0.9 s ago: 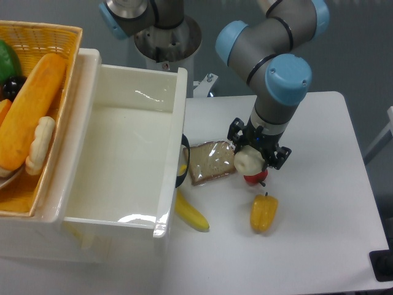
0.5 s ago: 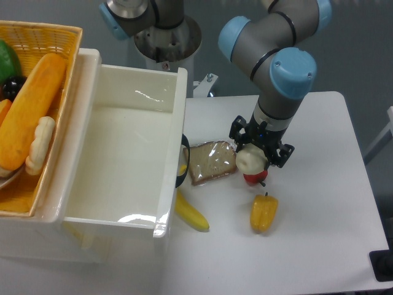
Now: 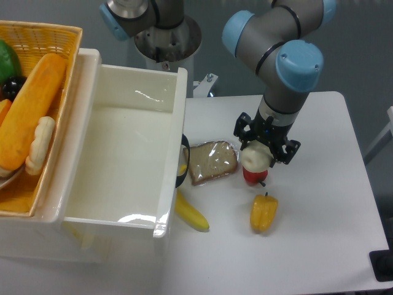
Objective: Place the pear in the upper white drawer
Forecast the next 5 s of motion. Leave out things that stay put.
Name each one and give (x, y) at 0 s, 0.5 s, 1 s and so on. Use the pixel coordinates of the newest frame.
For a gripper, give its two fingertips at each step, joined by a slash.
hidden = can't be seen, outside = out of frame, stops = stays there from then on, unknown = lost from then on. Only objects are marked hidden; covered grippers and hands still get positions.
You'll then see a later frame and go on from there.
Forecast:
pale white pear: (256, 157) (258, 142) (253, 127) (230, 112) (202, 106) (175, 107) (148, 109) (134, 111) (143, 138) (152, 146) (157, 146)
gripper: (270, 164)/(251, 153) (271, 154)/(251, 144) (270, 134)/(249, 125) (247, 114)/(223, 108) (210, 106)/(184, 101) (182, 107)/(157, 100) (161, 111)/(137, 104) (147, 115)/(124, 106) (154, 119)/(119, 106) (157, 117)/(118, 102) (189, 121)/(149, 106)

